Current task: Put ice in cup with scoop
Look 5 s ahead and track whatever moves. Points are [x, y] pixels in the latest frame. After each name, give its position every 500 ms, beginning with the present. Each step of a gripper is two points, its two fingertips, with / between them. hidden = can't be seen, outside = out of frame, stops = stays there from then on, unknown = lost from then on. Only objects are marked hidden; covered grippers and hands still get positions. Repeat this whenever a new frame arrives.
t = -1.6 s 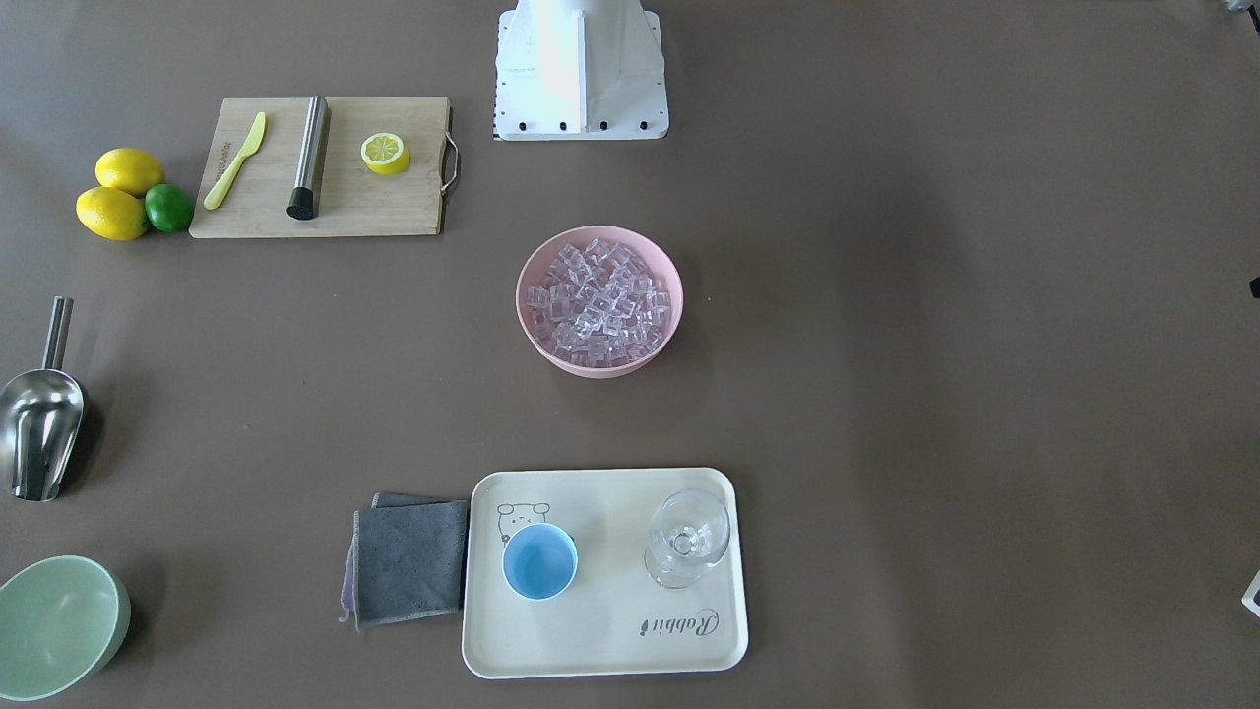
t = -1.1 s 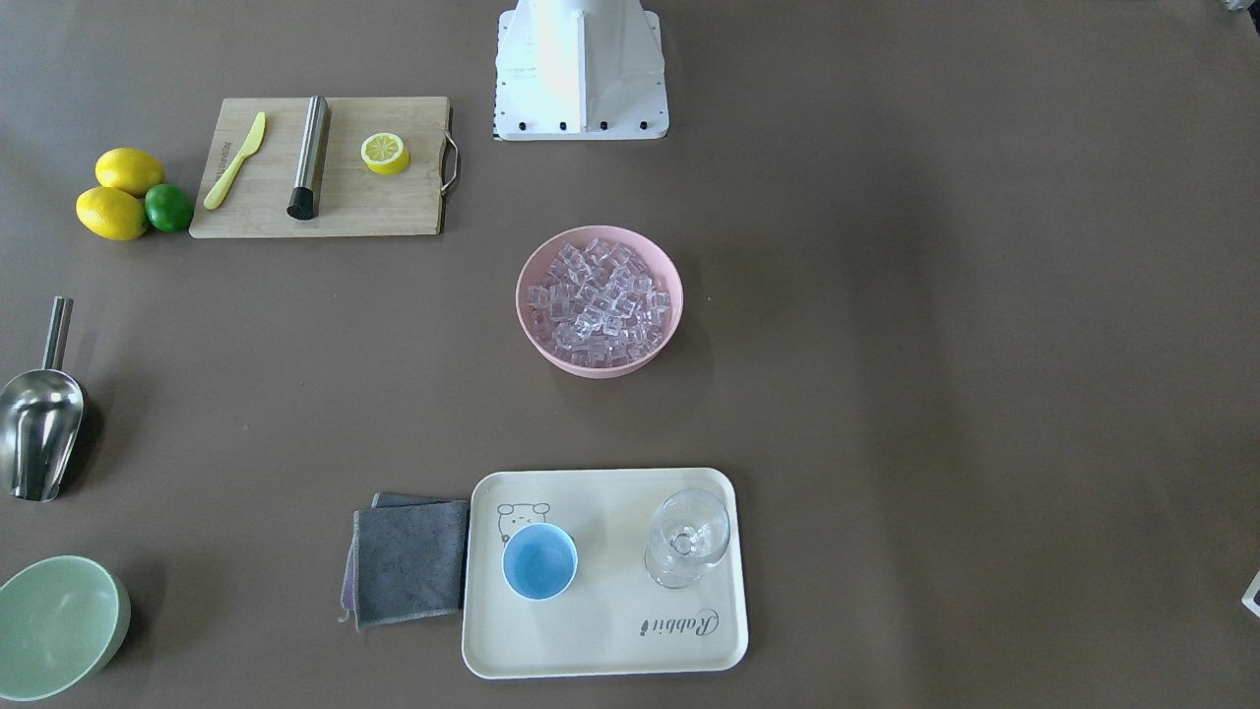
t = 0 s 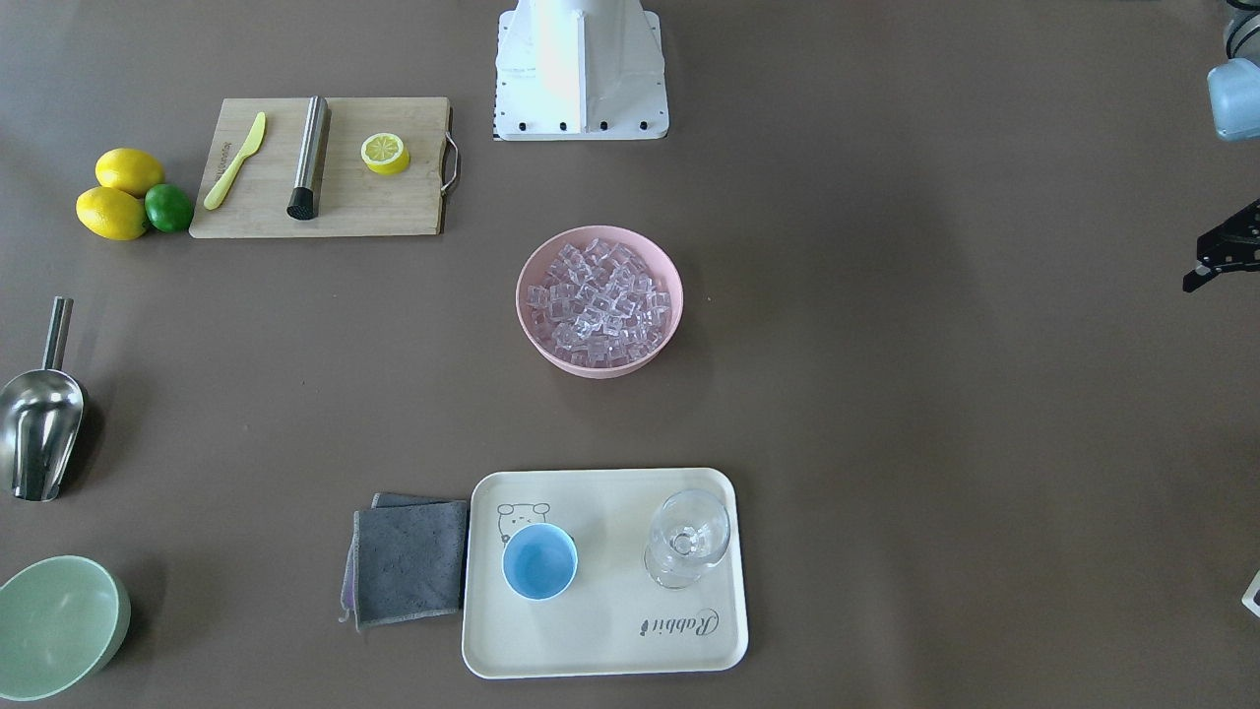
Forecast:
metal scoop: [41, 412] [41, 412] [41, 412] [41, 412] [41, 412] [41, 412] [41, 412] [41, 412] [47, 401] [61, 375] [83, 348]
robot's left gripper: outside/[1185, 289] [1198, 323]/[1125, 285] [1077, 337]/[1015, 289] [943, 345]/[903, 286] [829, 331]/[807, 272] [726, 303]/[718, 249] [680, 296]/[677, 246] [681, 305]/[677, 256] [693, 315]/[682, 264] [691, 319]/[678, 267] [681, 324]/[667, 271]
robot's right gripper: outside outside outside [53, 309]/outside [77, 316]/[3, 314] [85, 322]/[19, 323] [96, 327]/[40, 328] [85, 329]/[63, 329] [85, 315]/[69, 316] [77, 267]/[59, 271] [81, 263]/[62, 270]

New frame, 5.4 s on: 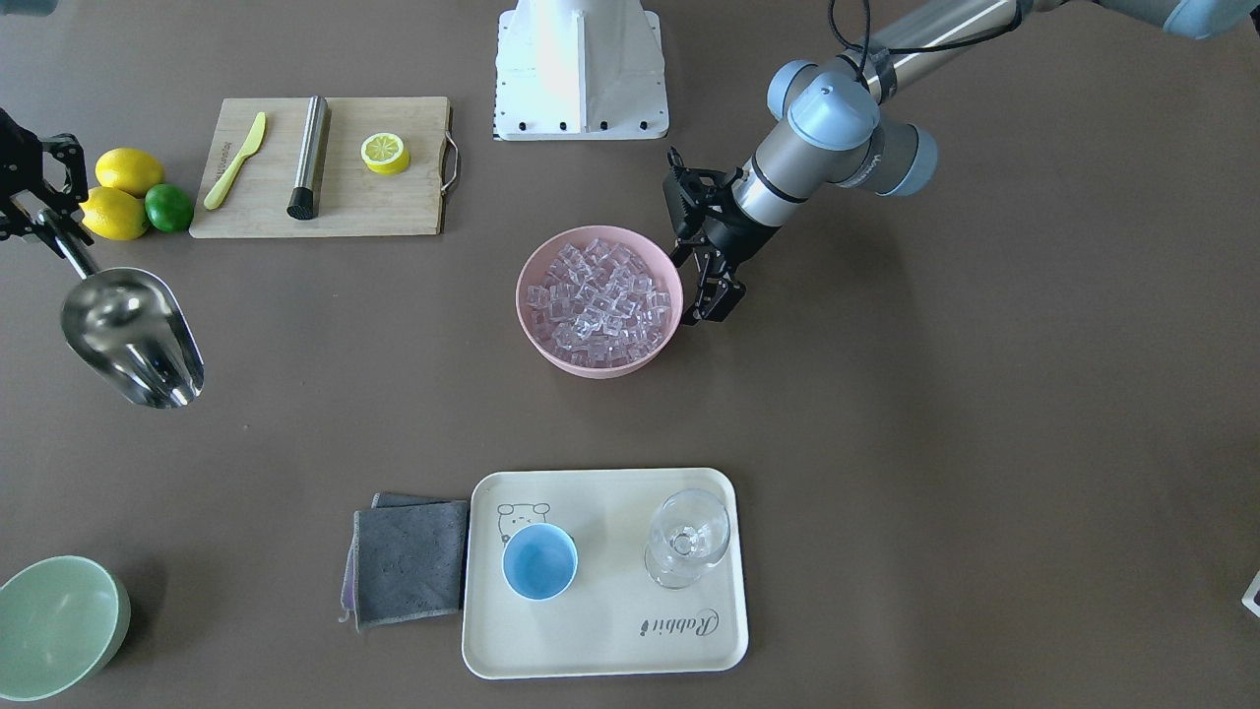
metal scoop: [124, 321] [220, 294] [315, 267] [396, 248] [440, 249] [483, 250] [501, 254] [513, 259] [525, 265] [539, 277] [553, 288]
small heap of clear ice cubes: [589, 301] [589, 301] [589, 301] [589, 301] [589, 301] [589, 301] [590, 303] [591, 304] [594, 305] [608, 307] [622, 309]
robot's right gripper: [90, 243]/[71, 253] [156, 218]/[140, 232] [263, 196]/[250, 210] [306, 189]/[295, 203] [367, 199]/[358, 213] [390, 188]/[383, 202] [401, 186]/[395, 200] [416, 199]/[412, 214] [446, 209]/[443, 224] [460, 231]/[457, 246] [461, 250]/[459, 265]

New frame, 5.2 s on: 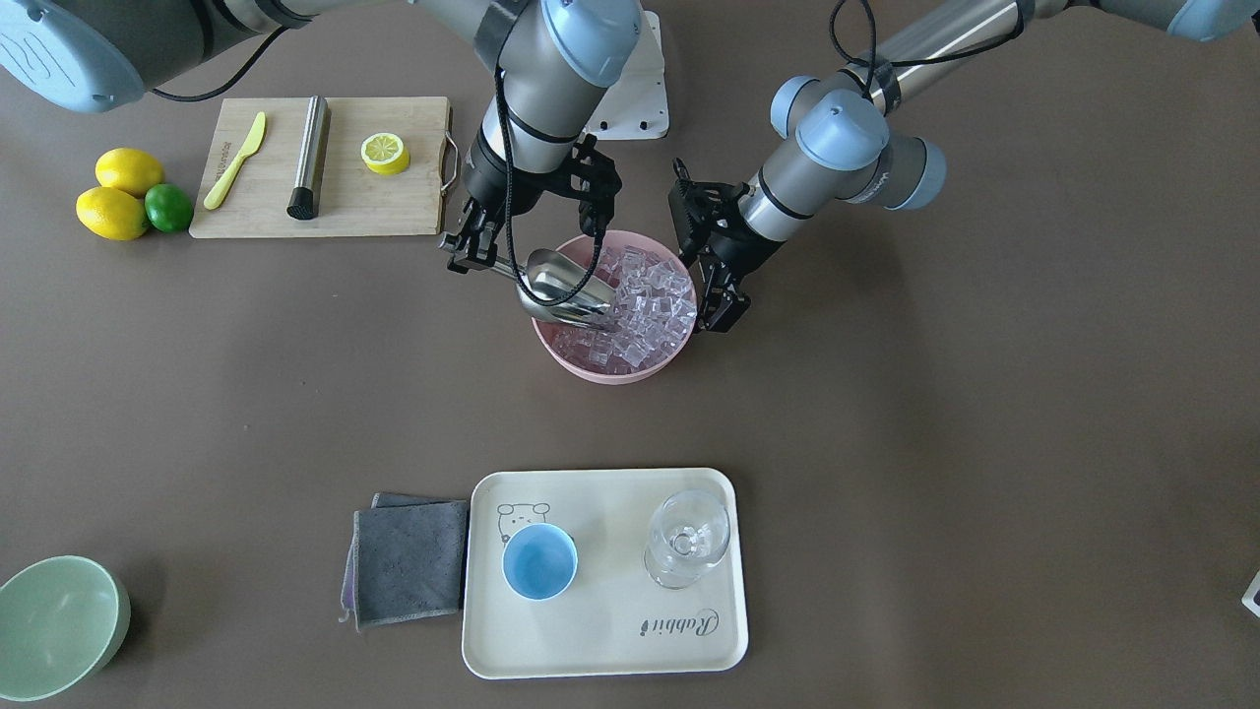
metal scoop: [557, 291] [560, 295] [562, 298] [565, 297] [569, 293] [572, 288] [565, 290] [556, 293] [537, 303] [451, 370] [402, 438]
clear ice cube: [677, 323] [690, 348] [703, 373] [709, 386] stops
clear ice cube: [681, 297] [682, 296] [683, 294] [685, 289] [689, 281] [692, 273] [697, 273] [702, 274] [708, 276] [717, 280] [724, 287]
small heap of clear ice cubes: [626, 309] [629, 306] [631, 303] [634, 298] [638, 292] [641, 287] [622, 291] [598, 298] [566, 313] [479, 392] [426, 469]
robot's left gripper: [684, 334]/[671, 279] [687, 336]/[673, 281] [688, 336]/[674, 281] [690, 337]/[676, 282] [691, 338]/[677, 282] [690, 338]/[676, 282] [690, 338]/[676, 282] [690, 338]/[676, 282] [690, 338]/[676, 282] [703, 340]/[689, 283] [740, 346]/[724, 288]
robot's right gripper: [459, 253]/[457, 267] [458, 271]/[457, 284] [459, 285]/[457, 298] [466, 289]/[464, 302] [477, 286]/[476, 299] [479, 292]/[479, 305] [476, 292]/[475, 305] [471, 288]/[470, 303] [435, 288]/[431, 303] [365, 311]/[353, 325] [330, 352]/[314, 364]

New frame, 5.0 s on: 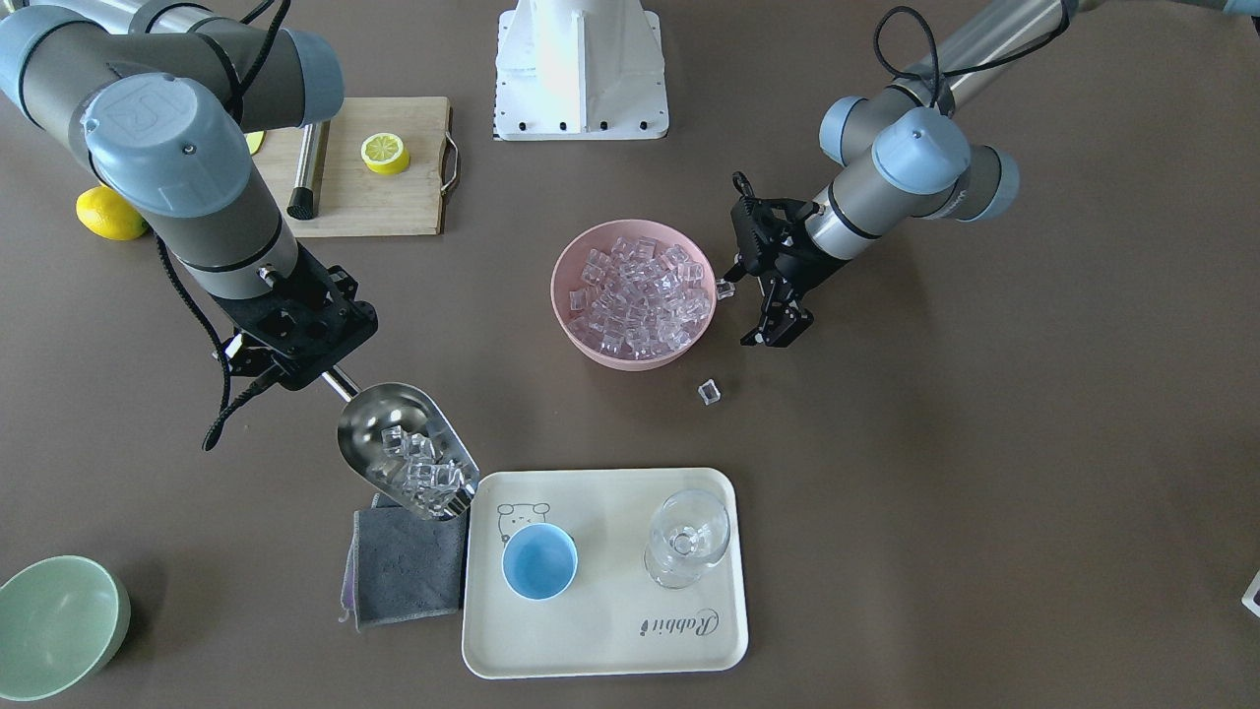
metal scoop: [400, 441] [417, 462] [433, 483] [435, 488] [423, 480] [411, 472] [278, 436] [121, 394] [24, 371] [20, 376] [15, 382]
small heap of clear ice cubes: [423, 473] [443, 494] [462, 515] [487, 533] [516, 549] [544, 565] stops
robot's left gripper: [741, 346]/[726, 288] [790, 350]/[771, 289] [839, 336]/[812, 273] [893, 341]/[856, 279] [935, 333]/[887, 278] [1107, 335]/[1036, 297] outside/[1228, 289] outside outside stops
robot's right gripper: [329, 353]/[313, 365] [344, 381]/[327, 394] [349, 396]/[334, 410] [345, 402]/[330, 417] [334, 399]/[320, 415] [317, 388]/[303, 404] [183, 317]/[162, 328] [99, 285]/[78, 289] [57, 259]/[38, 259] [58, 287]/[41, 287] [56, 294]/[40, 294]

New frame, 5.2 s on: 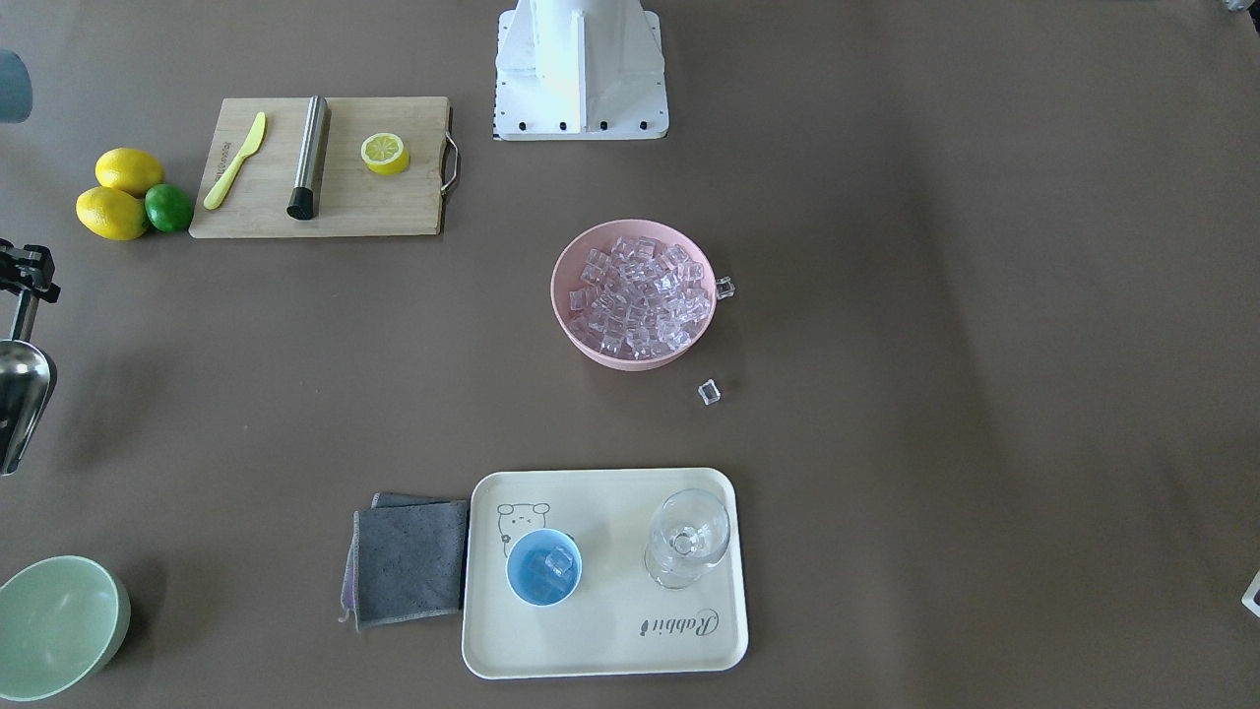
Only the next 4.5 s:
robot's right gripper: [57, 295]/[41, 295] [59, 296]/[43, 296] [69, 298]/[35, 298] [80, 292]/[27, 293] [58, 274]/outside outside outside outside stops

